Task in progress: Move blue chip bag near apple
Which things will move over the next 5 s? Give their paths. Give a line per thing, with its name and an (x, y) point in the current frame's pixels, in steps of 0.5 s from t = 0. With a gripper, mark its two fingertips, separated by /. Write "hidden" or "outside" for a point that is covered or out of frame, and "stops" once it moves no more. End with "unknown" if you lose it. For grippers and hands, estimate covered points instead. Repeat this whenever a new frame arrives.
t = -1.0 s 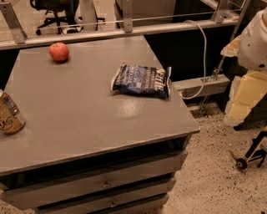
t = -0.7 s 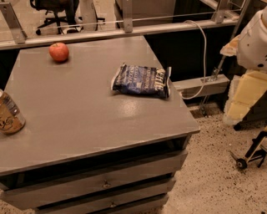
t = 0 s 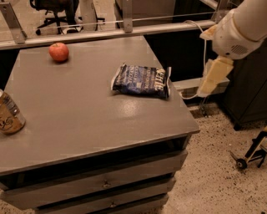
blue chip bag: (141, 81) (141, 81) (141, 81) (138, 78) (140, 71) (141, 62) (139, 53) (137, 45) (130, 37) (122, 36) (113, 33)
robot gripper: (202, 94)/(201, 36) (182, 87)/(184, 38) (161, 86)/(165, 48) (151, 83)/(154, 64) (151, 75)/(153, 65) (153, 65)/(155, 57) (151, 57)/(152, 49) (150, 48)/(150, 41) (141, 41)/(141, 34) (132, 40)/(133, 33) (122, 37)/(123, 31)

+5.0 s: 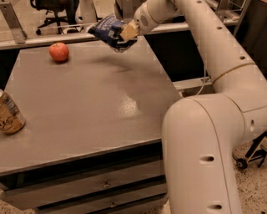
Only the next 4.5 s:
blue chip bag: (113, 33) (96, 29) (85, 29) (82, 34) (79, 38) (76, 42) (82, 46) (90, 50) stops
robot gripper: (122, 37)/(123, 31) (104, 32)/(106, 25) (93, 32)/(94, 25) (87, 36)/(89, 29) (84, 39)/(86, 33) (80, 43)/(82, 37) (72, 44)/(89, 33) (69, 43)/(99, 25) (80, 37)/(110, 19) (92, 36)/(122, 17)

